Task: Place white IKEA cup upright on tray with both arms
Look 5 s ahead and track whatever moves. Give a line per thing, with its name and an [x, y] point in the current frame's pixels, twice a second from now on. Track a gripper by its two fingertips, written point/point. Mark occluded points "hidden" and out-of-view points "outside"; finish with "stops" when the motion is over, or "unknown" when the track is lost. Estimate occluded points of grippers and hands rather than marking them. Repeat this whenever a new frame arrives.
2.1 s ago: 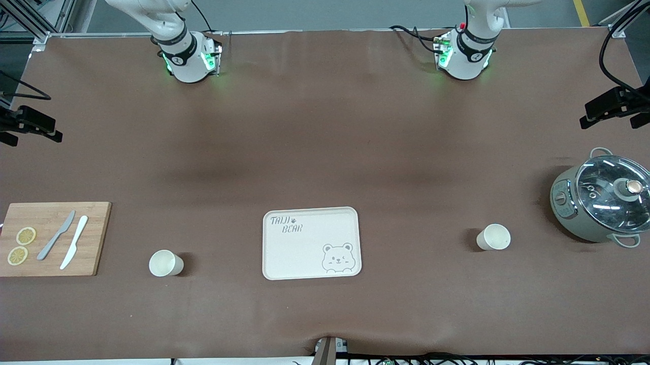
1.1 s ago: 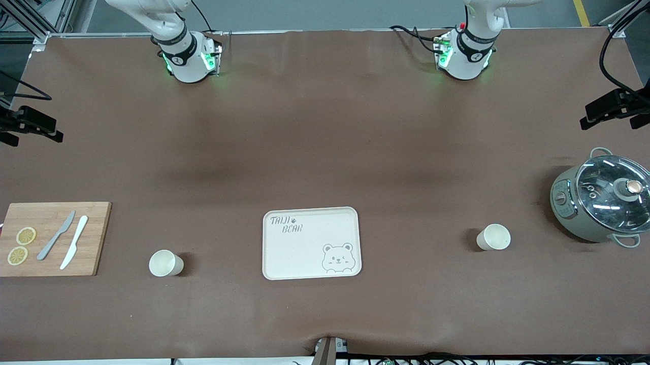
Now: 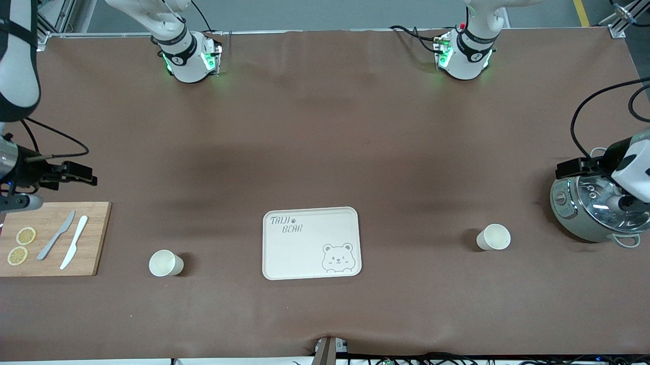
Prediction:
white cup: [494, 237] [494, 237] [494, 237] [494, 237] [494, 237] [493, 237] [489, 239] [484, 241] [458, 237] [425, 230] [380, 228]
robot's left gripper: [559, 175]/[600, 173] [542, 205]/[579, 204] [521, 225]/[554, 224] [505, 232]/[535, 232] [493, 233]/[522, 232] [499, 234]/[512, 234] [506, 237]/[507, 237] [497, 242]/[498, 242] [481, 243]/[482, 243] [437, 232]/[438, 232] [390, 227]/[392, 227]
robot's right gripper: [59, 185]/[94, 181] [79, 227]/[112, 223] [102, 246]/[133, 242] [112, 258]/[142, 253] [124, 263]/[153, 259] [132, 266]/[160, 262] [136, 266]/[164, 262] [139, 265]/[167, 261] [147, 265]/[164, 263] [158, 264]/[159, 264] [158, 265]/[159, 265]

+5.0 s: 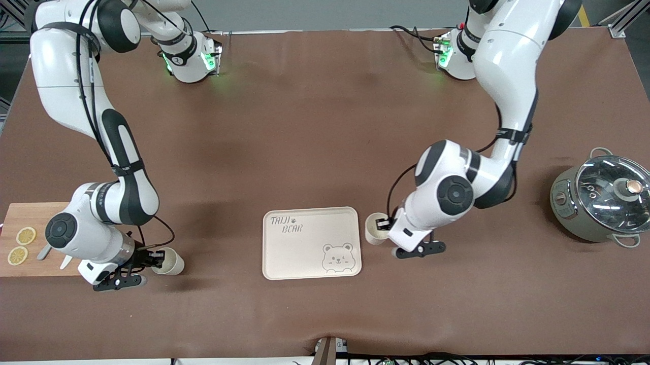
white cup: [168, 262] [176, 259] [202, 255] [240, 246] [268, 241] [277, 240] [283, 240] stops
white cup: [378, 228] [347, 226] [345, 228] stops
robot's left gripper: [389, 227]/[390, 227] [357, 226]/[358, 226] [354, 227]/[355, 227] [347, 229]/[365, 224] [356, 230]/[383, 223] [379, 233]/[409, 226] [435, 240]/[467, 235] [489, 232]/[523, 230] [535, 211]/[573, 209] [557, 175]/[599, 173] [571, 152]/[616, 150]
robot's right gripper: [158, 265]/[159, 265] [164, 262]/[165, 262] [193, 256]/[194, 256] [231, 246]/[232, 246] [265, 239]/[266, 239] [269, 241]/[270, 241] [274, 240]/[275, 240] [275, 239]/[276, 239] [275, 239]/[280, 240] [264, 237]/[287, 244] [241, 217]/[270, 226]

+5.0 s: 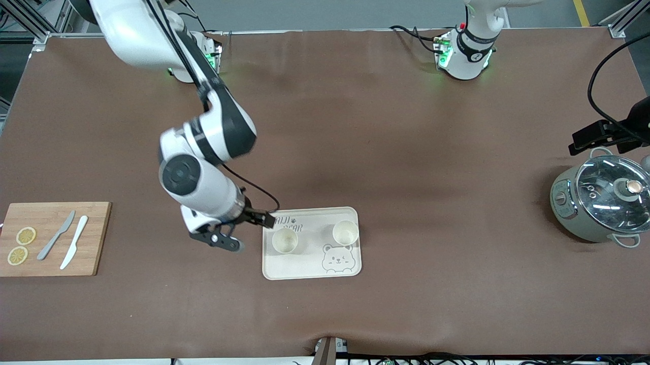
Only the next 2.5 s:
robot's left gripper: [572, 152]/[616, 150] [586, 141]/[633, 139] stops
robot's right gripper: [239, 215]/[268, 224] [155, 144]/[193, 149] [45, 114]/[85, 114] [32, 126]/[71, 127] stops

